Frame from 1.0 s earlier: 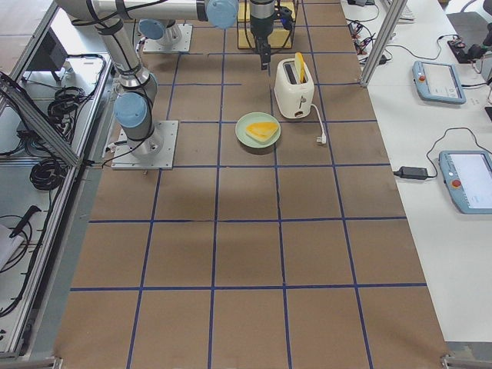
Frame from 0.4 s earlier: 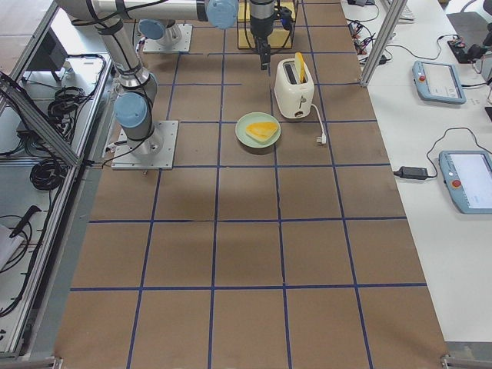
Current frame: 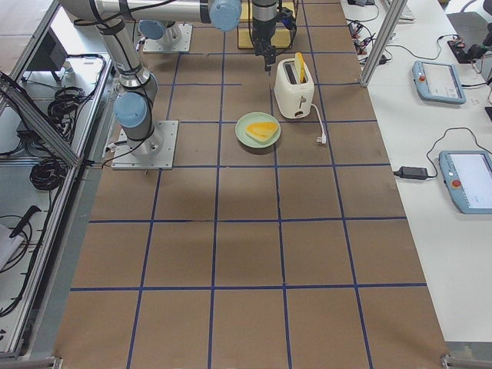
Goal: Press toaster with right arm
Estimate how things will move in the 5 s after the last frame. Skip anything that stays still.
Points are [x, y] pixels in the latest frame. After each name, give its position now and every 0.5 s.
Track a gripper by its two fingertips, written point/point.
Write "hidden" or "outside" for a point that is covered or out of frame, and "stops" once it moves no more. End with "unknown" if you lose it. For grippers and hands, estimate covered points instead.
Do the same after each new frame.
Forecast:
black robot gripper: [268, 72]/[269, 70] [290, 82]/[292, 82] [295, 89]/[297, 89] [298, 96]/[300, 96] [300, 101]/[303, 101] [302, 103]/[304, 103] [302, 106]/[304, 106] [301, 108]/[303, 108] [301, 111]/[303, 111] stops

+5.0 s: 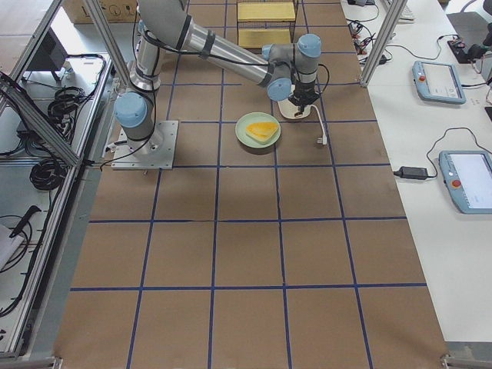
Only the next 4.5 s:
black robot gripper: [300, 112]/[302, 112] [299, 114]/[301, 114] [299, 114]/[301, 114] [292, 101]/[305, 102] [281, 87]/[297, 87] [265, 77]/[271, 72] [257, 73]/[260, 66] [254, 71]/[256, 64] stops

